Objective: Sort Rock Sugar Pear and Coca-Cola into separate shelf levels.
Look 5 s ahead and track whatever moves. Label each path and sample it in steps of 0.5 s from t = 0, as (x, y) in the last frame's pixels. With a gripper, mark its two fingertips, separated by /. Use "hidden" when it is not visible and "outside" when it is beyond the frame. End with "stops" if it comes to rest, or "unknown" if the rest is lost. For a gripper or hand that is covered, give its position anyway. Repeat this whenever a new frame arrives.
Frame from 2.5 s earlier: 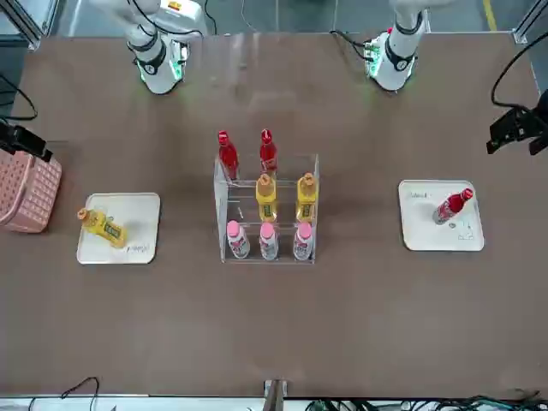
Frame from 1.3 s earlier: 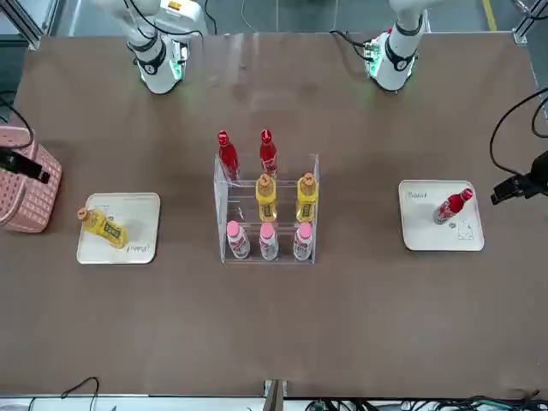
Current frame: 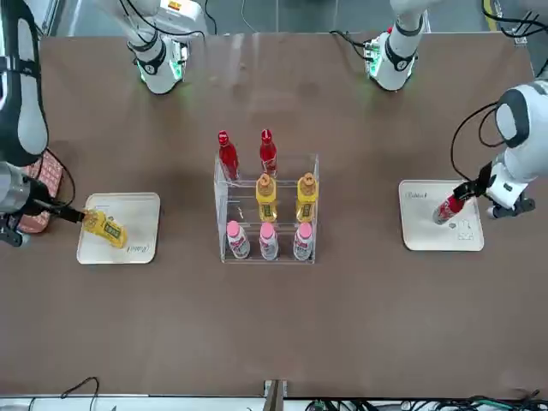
red Coca-Cola bottle: (451, 207) (451, 207) (452, 209) (449, 198) (413, 177) (370, 154) (329, 141) (303, 144) (308, 160) stops
yellow pear drink bottle: (104, 228) (104, 228) (104, 228) (104, 228) (104, 228) (104, 228) (104, 228) (103, 228) (94, 228) (111, 222) (143, 216)
left gripper: (82, 222)/(86, 213) (89, 222)/(93, 214) (92, 222)/(95, 214) (92, 220)/(96, 212) (92, 219)/(95, 211) (91, 219)/(95, 210) (91, 218)/(94, 210) (90, 218)/(93, 209) (81, 215)/(84, 206) (96, 204)/(100, 194) (129, 195)/(134, 185)
right gripper: (454, 192)/(460, 201) (454, 193)/(460, 202) (458, 194)/(463, 204) (455, 179)/(460, 189) (416, 158)/(424, 164) (368, 136)/(379, 136) (327, 125)/(337, 123) (296, 130)/(307, 134) (301, 148)/(311, 152) (298, 151)/(309, 155) (311, 155)/(322, 161)

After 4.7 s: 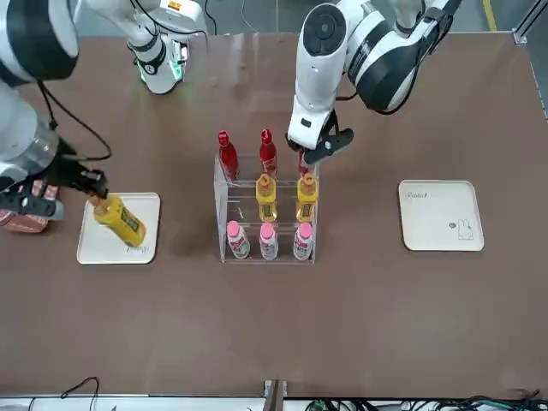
yellow pear drink bottle: (118, 219) (160, 213) (201, 207) (209, 200) (212, 200) (218, 200) (223, 200) (227, 201) stops
left gripper: (103, 199)/(107, 188) (146, 192)/(152, 182) (189, 185)/(196, 176) (196, 180)/(201, 172) (200, 183)/(205, 174) (209, 184)/(214, 175) (217, 187)/(222, 178) (224, 191)/(228, 182) (226, 194)/(230, 183) (195, 207)/(199, 197) (157, 223)/(159, 213)
right gripper: (296, 152)/(308, 156) (321, 158)/(331, 165) (346, 164)/(353, 174) (428, 182)/(433, 191) (477, 174)/(480, 182) (490, 159)/(493, 168) (486, 154)/(490, 164) (483, 155)/(486, 165) (476, 156)/(479, 165) stops

